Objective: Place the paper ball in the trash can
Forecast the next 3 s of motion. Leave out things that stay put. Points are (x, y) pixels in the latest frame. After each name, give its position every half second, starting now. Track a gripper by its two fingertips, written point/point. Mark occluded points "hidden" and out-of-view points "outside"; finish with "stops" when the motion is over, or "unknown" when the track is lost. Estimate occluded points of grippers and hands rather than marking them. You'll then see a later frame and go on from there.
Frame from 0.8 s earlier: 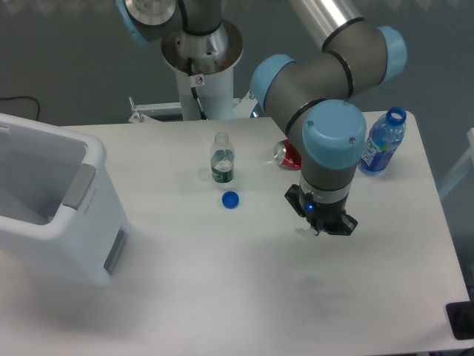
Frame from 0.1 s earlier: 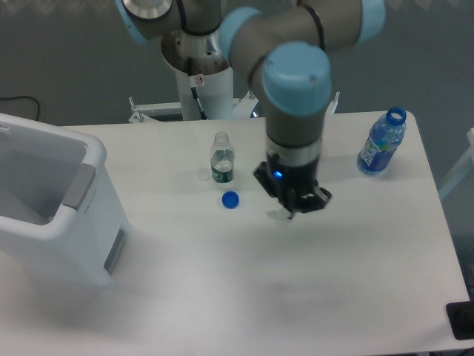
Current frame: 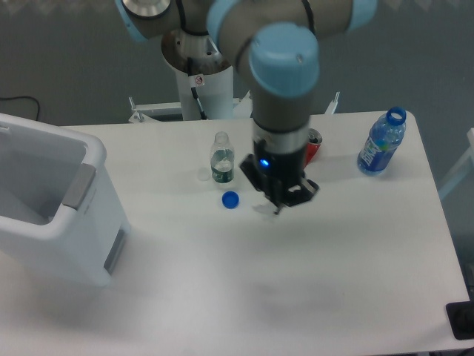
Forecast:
white crumpled paper ball: (271, 208) (162, 187) (67, 170) (24, 162) hidden hidden hidden
gripper: (275, 208)/(275, 208) (180, 181)/(180, 181) (63, 175)/(63, 175) (15, 166)/outside (79, 163)/(38, 131) (248, 196)/(204, 173) (326, 205)/(283, 186)

